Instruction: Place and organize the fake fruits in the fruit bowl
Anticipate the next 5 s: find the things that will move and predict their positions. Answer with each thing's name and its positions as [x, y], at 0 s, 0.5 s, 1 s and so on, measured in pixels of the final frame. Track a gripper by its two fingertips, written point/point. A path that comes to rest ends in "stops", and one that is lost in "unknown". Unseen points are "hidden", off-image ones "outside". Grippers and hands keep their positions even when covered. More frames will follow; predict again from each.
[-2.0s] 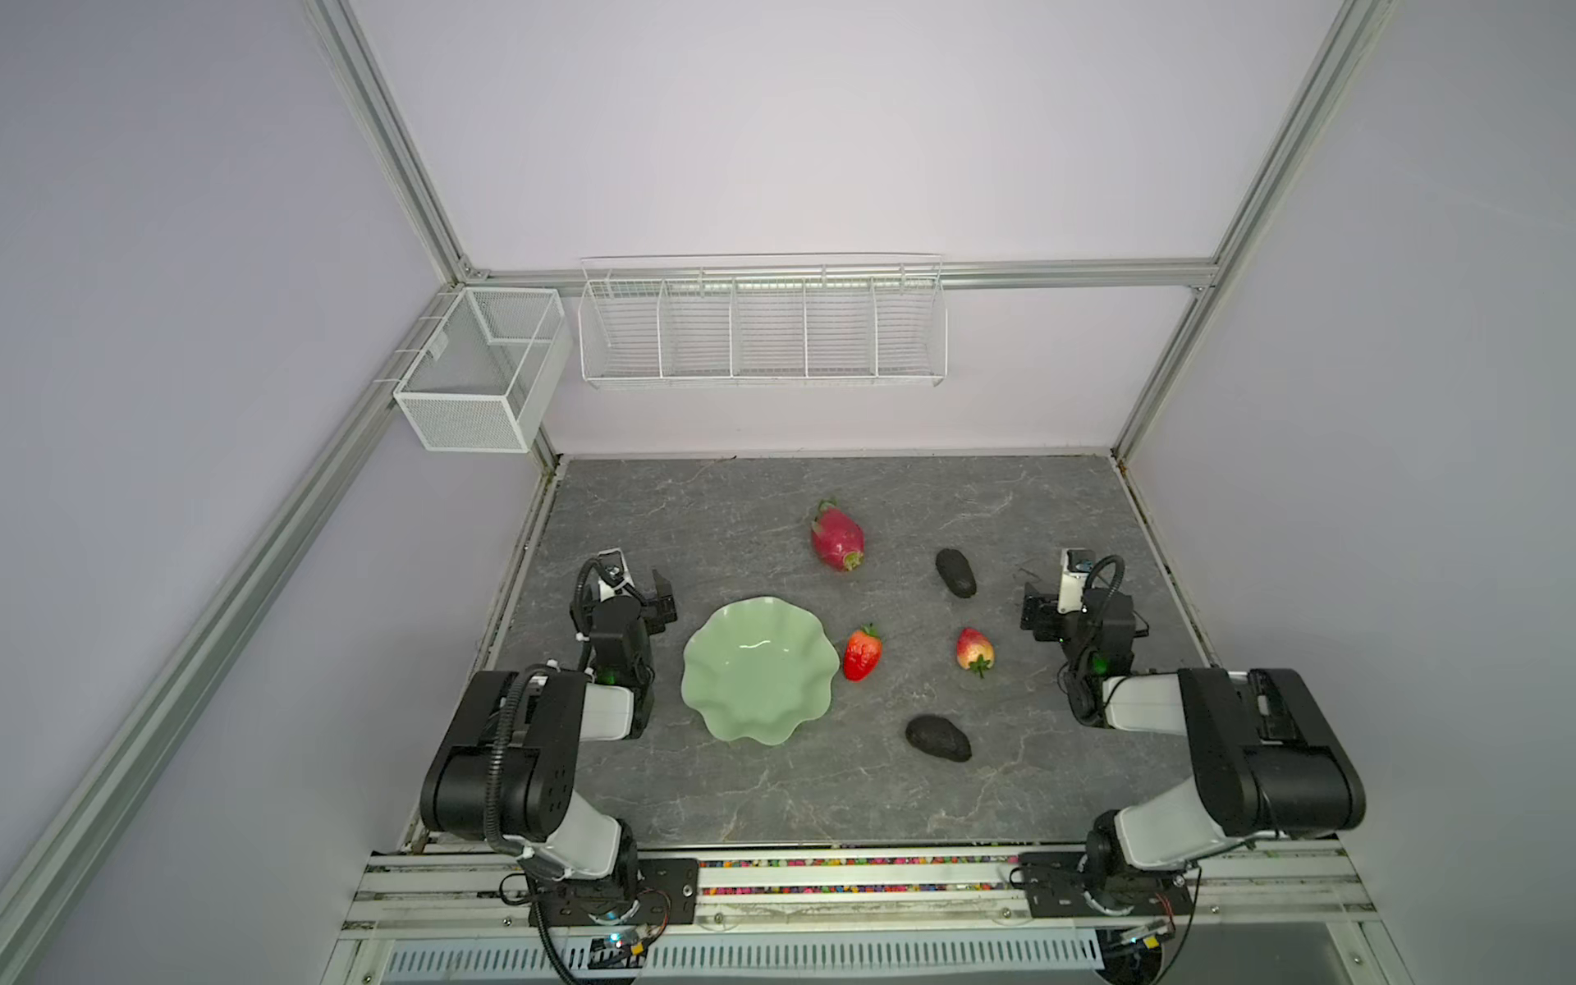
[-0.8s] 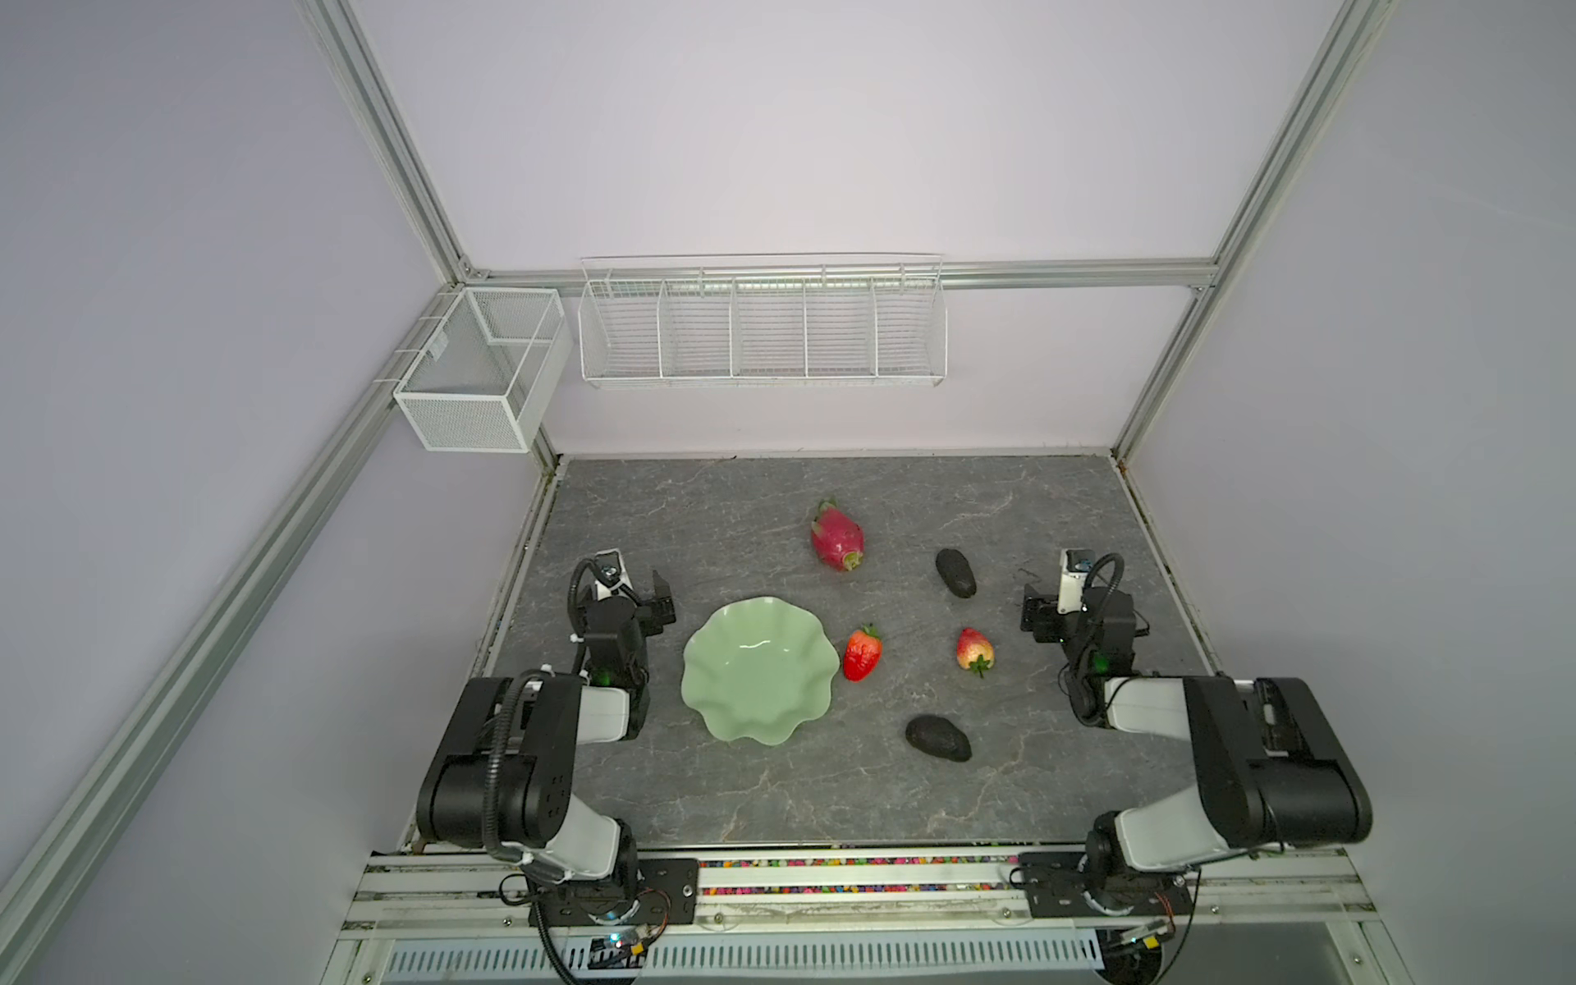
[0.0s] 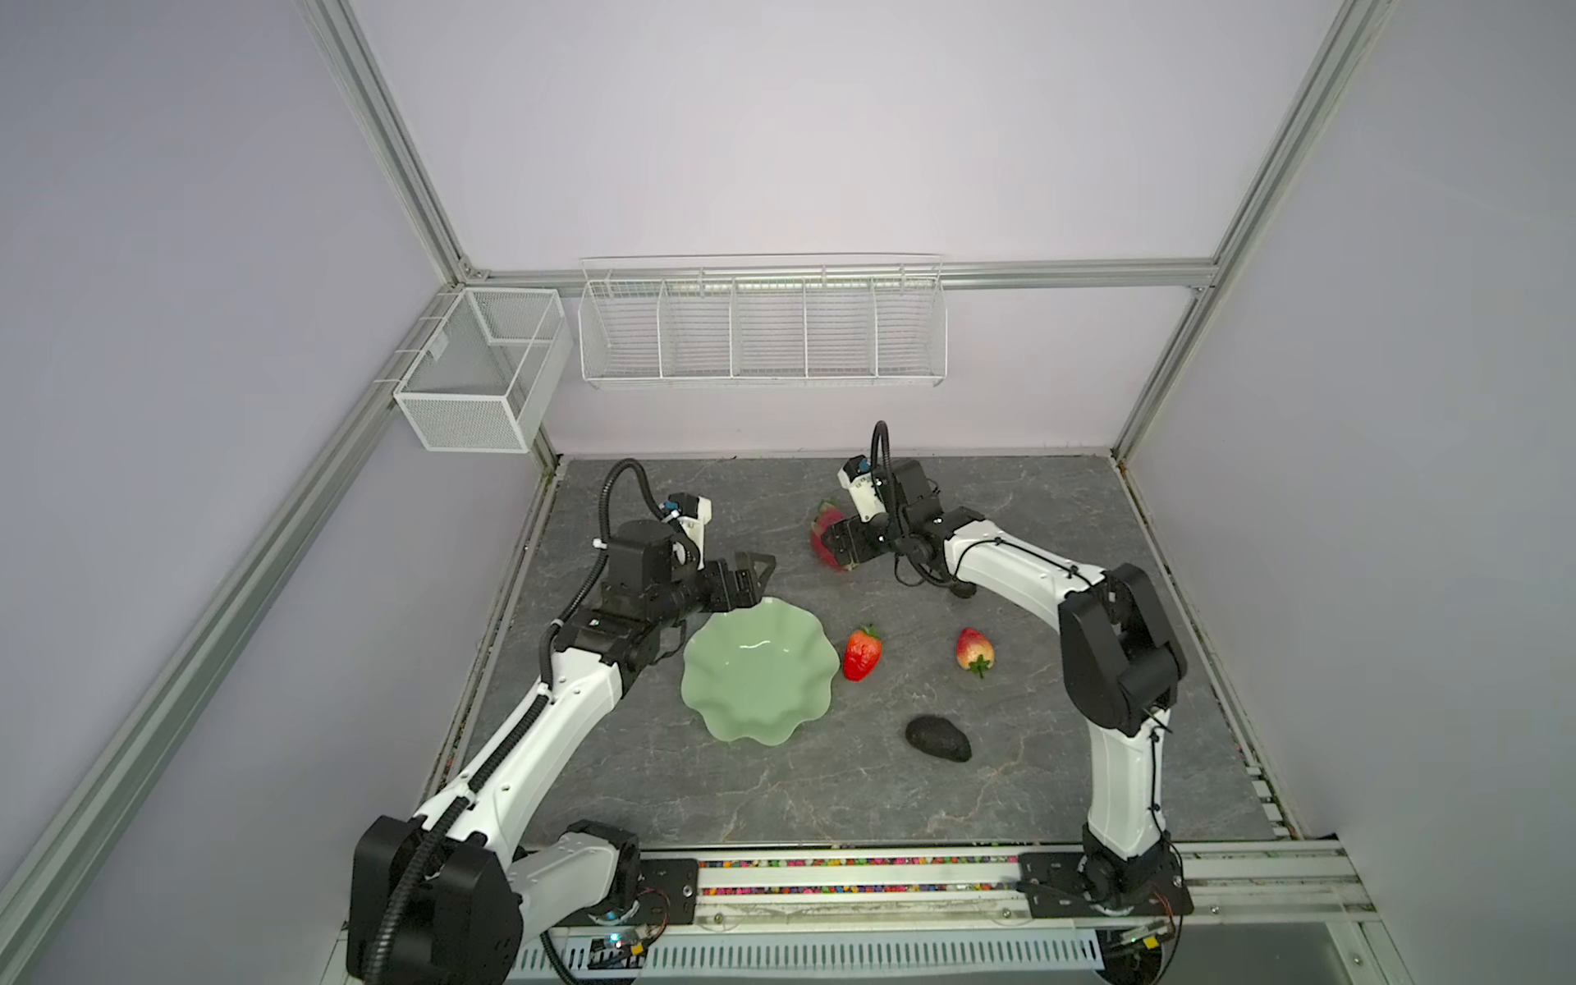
pink dragon fruit: [837, 534] [837, 534] [837, 534] [842, 538] [815, 549] [768, 625] [751, 675] [751, 678] [751, 690] stops
robot's left gripper: [719, 565]/[772, 562] [722, 572]/[774, 567] [725, 578]/[777, 573] [725, 583]/[776, 577] [706, 599]/[761, 591] [677, 650]/[734, 637] [683, 682]/[732, 662] [695, 684]/[741, 664] [697, 681]/[742, 661] [732, 659]/[785, 655] [788, 639]/[844, 654]
robot's right gripper: [824, 538]/[866, 522] [820, 535]/[863, 521] [814, 535]/[856, 521] [820, 546]/[860, 533] [824, 540]/[861, 523] [750, 674]/[778, 640] [748, 694]/[775, 660] [747, 700]/[780, 658] [753, 697]/[783, 655] [834, 622]/[883, 604] [949, 584]/[1003, 585]

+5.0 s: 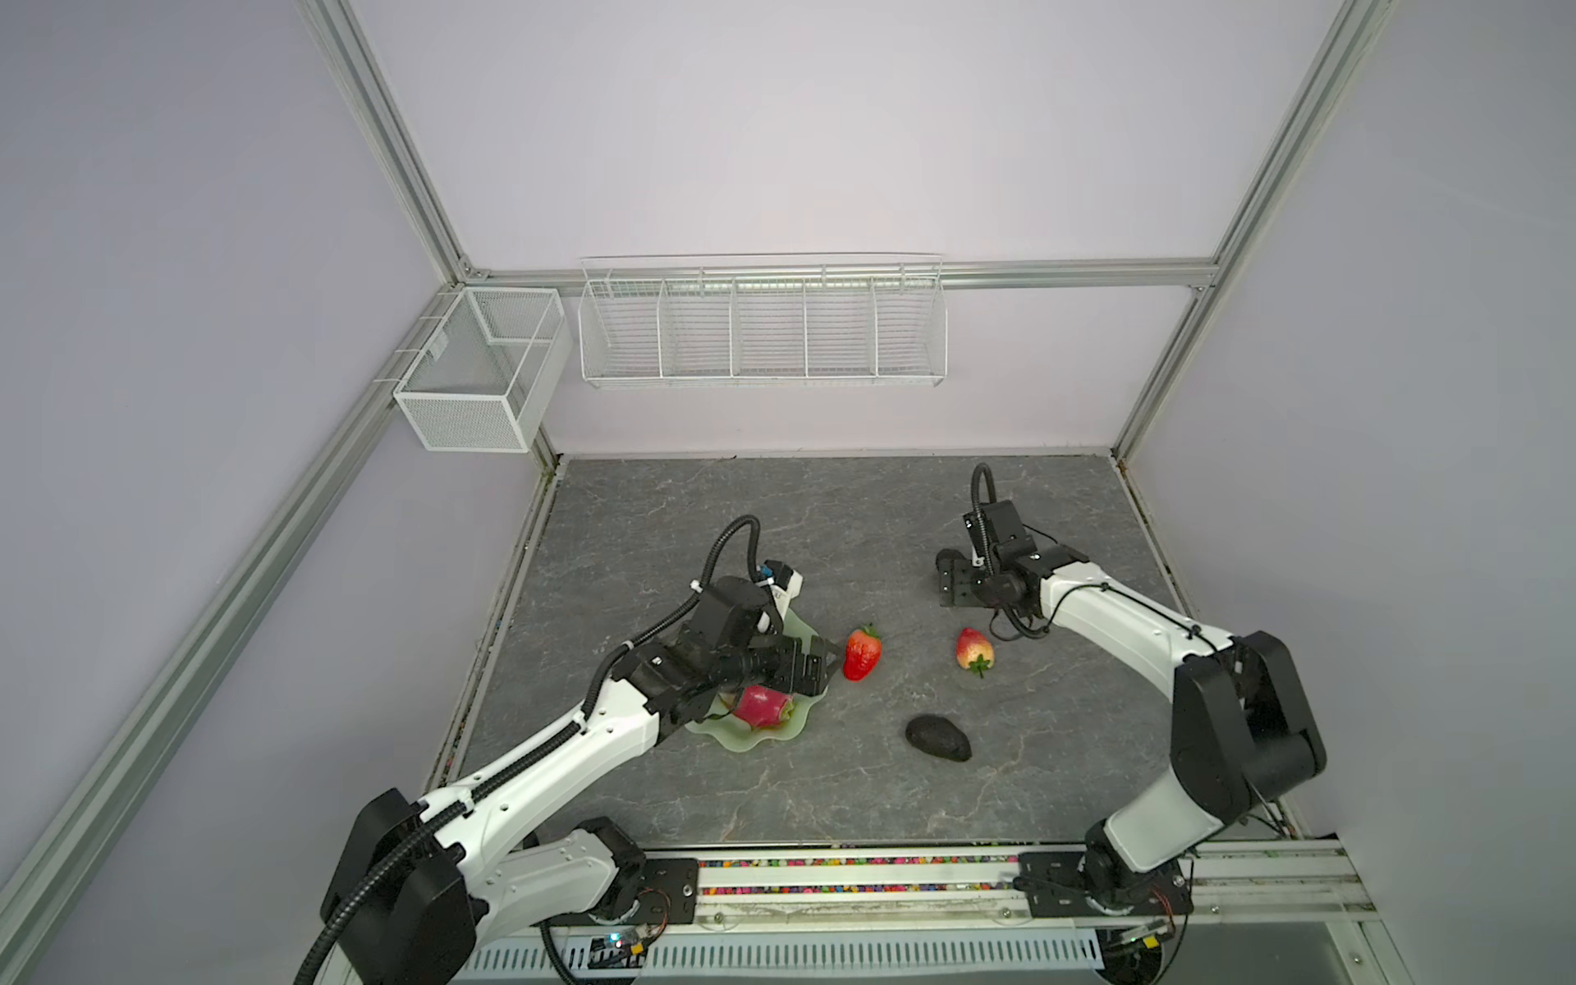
dark avocado: [955, 571] [955, 571] [951, 573] [838, 584] [765, 621] [759, 635] hidden hidden hidden hidden hidden
dark avocado: [938, 736] [938, 736] [938, 736] [938, 736] [938, 736] [938, 736] [938, 736] [938, 736] [938, 736] [934, 736] [888, 710]
robot's left gripper: [786, 641]/[842, 656] [798, 612]/[855, 627] [797, 607]/[856, 621] [717, 612]/[782, 606] [673, 650]/[740, 634] [673, 657]/[740, 642] [675, 659]/[741, 644] [738, 656]/[795, 657] [790, 663]/[844, 680] [782, 658]/[838, 674] [718, 639]/[782, 640]
robot's right gripper: [945, 586]/[999, 587] [931, 575]/[983, 573] [940, 574]/[966, 572] [816, 586]/[838, 574] [744, 637]/[762, 621] [742, 647]/[761, 630] [737, 649]/[765, 622] [836, 633]/[889, 604] [921, 728]/[978, 701] [920, 745]/[954, 727] [851, 667]/[878, 651]

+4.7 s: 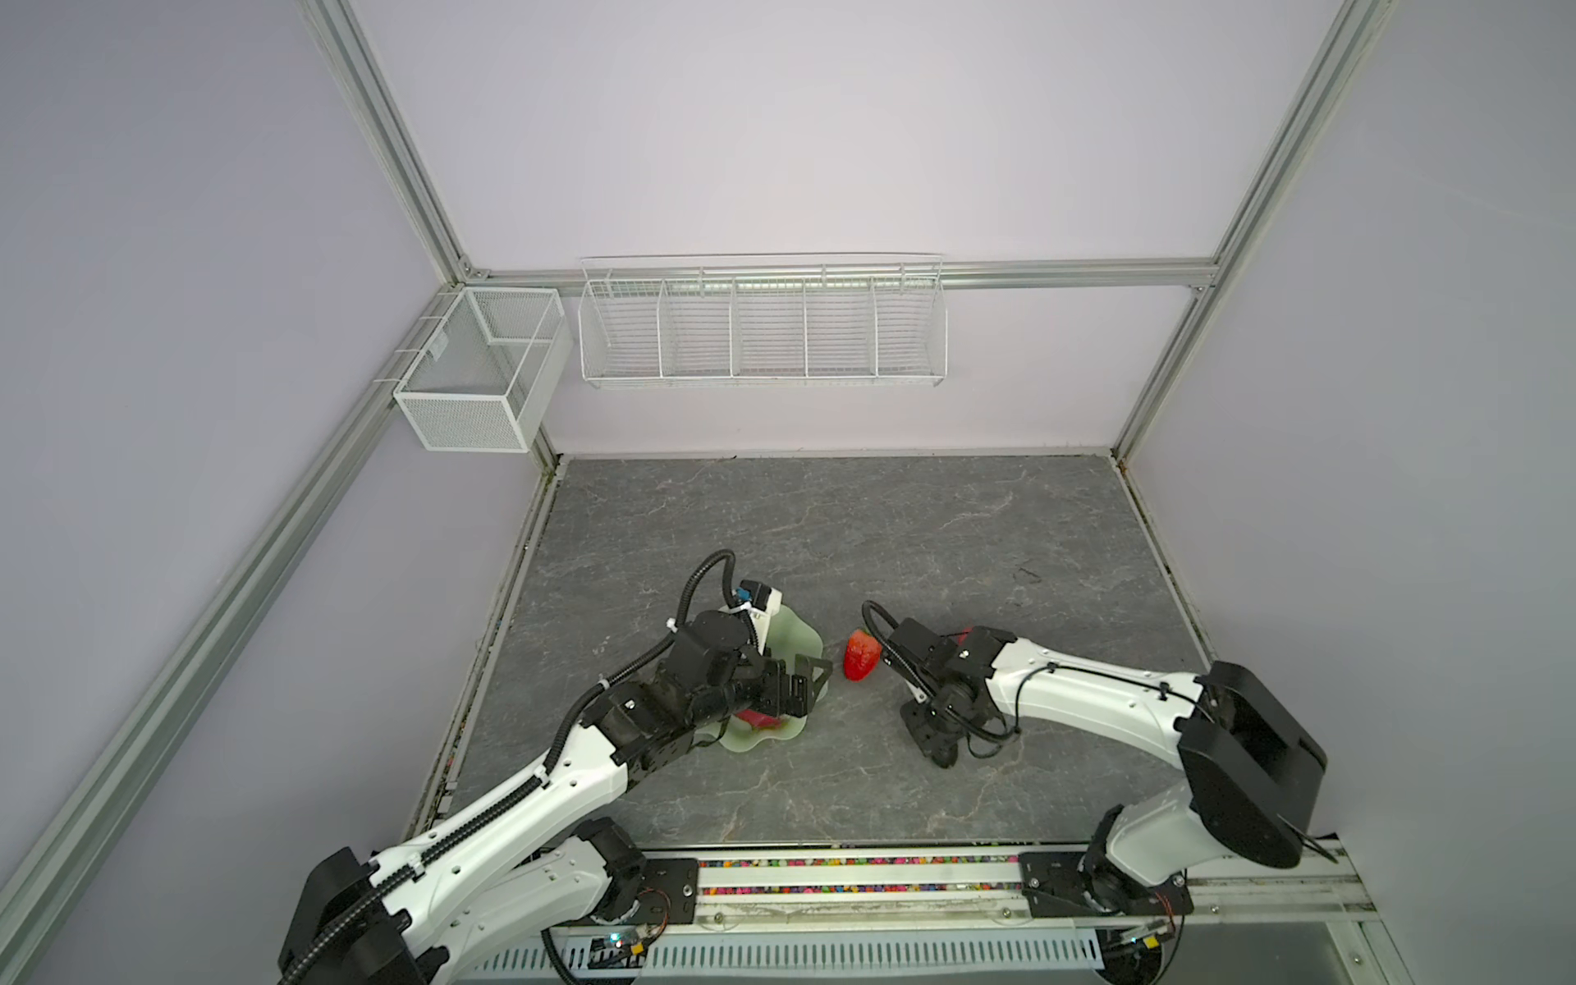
dark avocado: [931, 736] [860, 692] [790, 649] [781, 653] stops
red strawberry: [862, 653] [862, 653] [862, 653] [862, 653] [862, 653] [862, 653] [865, 653] [859, 650] [819, 647] [801, 657] [798, 658]
robot's left gripper: [771, 653]/[829, 667] [698, 639]/[763, 635] [681, 644]/[747, 636] [682, 645]/[747, 638] [717, 647]/[779, 648] [726, 650]/[787, 653] [728, 650]/[788, 653] [725, 649]/[785, 651] [716, 653]/[778, 653] [715, 652]/[777, 652] [742, 644]/[799, 648]
robot's right gripper: [919, 738]/[947, 722] [793, 634]/[819, 619] [769, 650]/[793, 635] [759, 657]/[798, 633] [809, 630]/[865, 607] [842, 648]/[894, 635] [852, 651]/[888, 643] [847, 643]/[878, 632] [796, 647]/[825, 630] [782, 658]/[822, 633] [863, 619]/[917, 603]

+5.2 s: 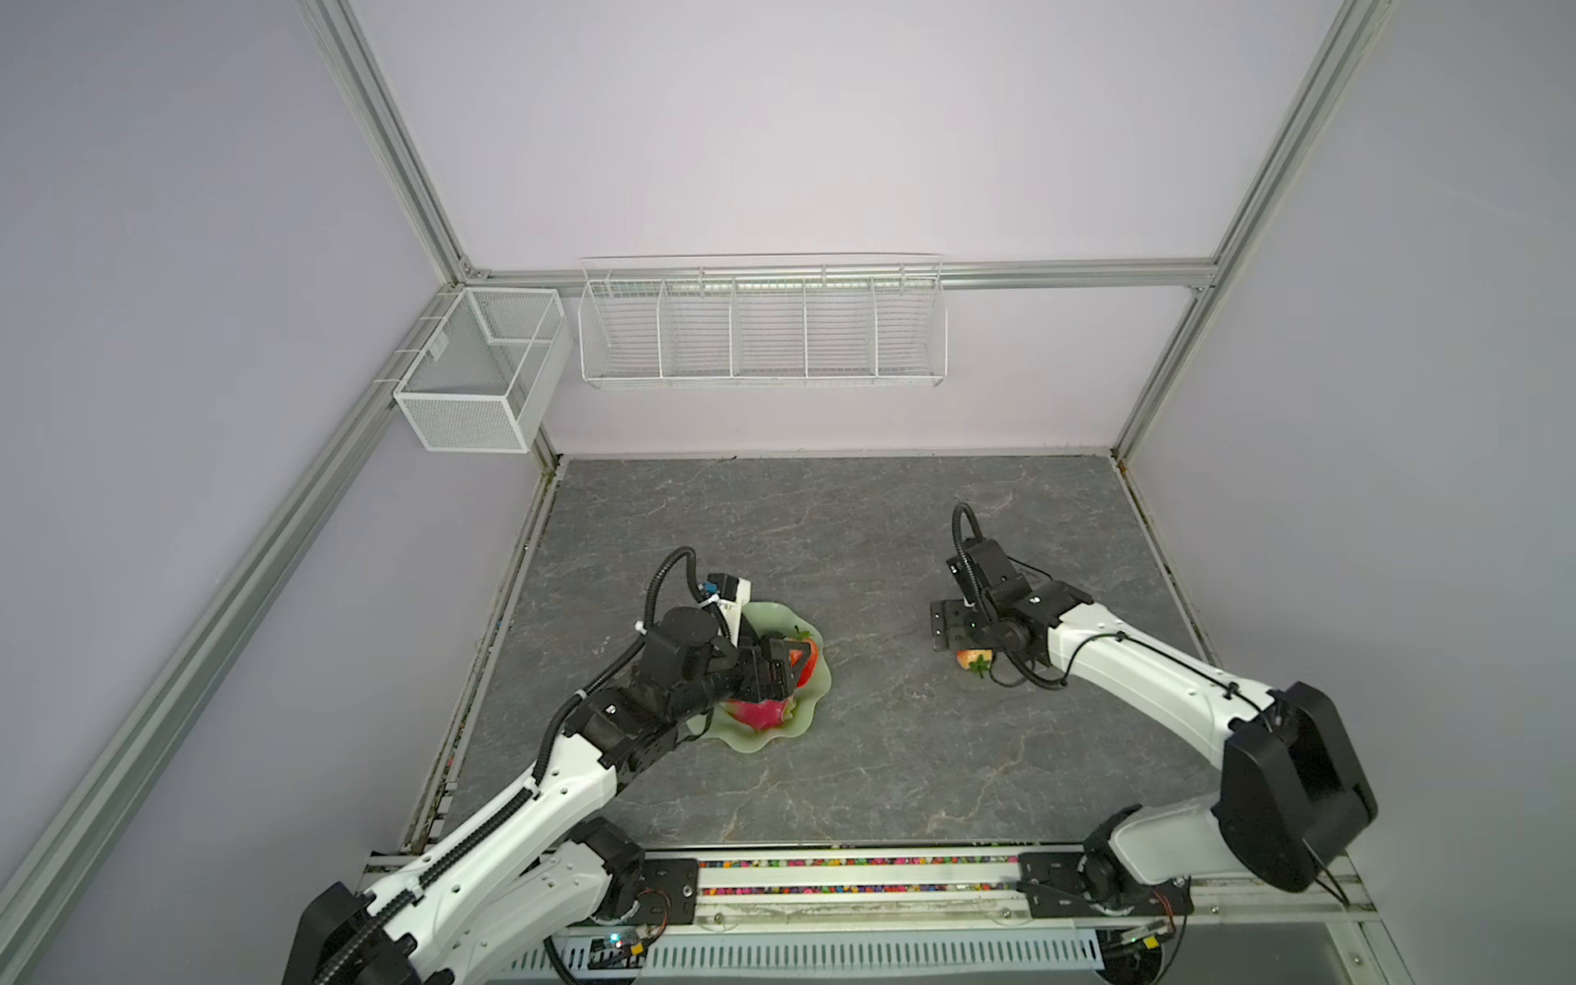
red and yellow strawberry: [975, 650] [975, 650] hidden hidden [766, 606] stops
robot's left gripper: [752, 643]/[808, 649] [754, 644]/[810, 651] [748, 640]/[805, 645] [682, 644]/[746, 631] [656, 651]/[719, 630] [657, 654]/[720, 633] [655, 656]/[717, 635] [662, 652]/[724, 633] [629, 614]/[697, 596] [577, 614]/[642, 592] [588, 593]/[653, 579]
robot's right gripper: [937, 625]/[994, 622] [953, 656]/[1009, 653] [938, 648]/[971, 642] [804, 600]/[821, 574] [772, 624]/[778, 594] [763, 639]/[766, 609] [768, 645]/[771, 604] [764, 637]/[770, 586] [854, 592]/[888, 555] [1048, 600]/[1105, 611] [1040, 587]/[1096, 593]

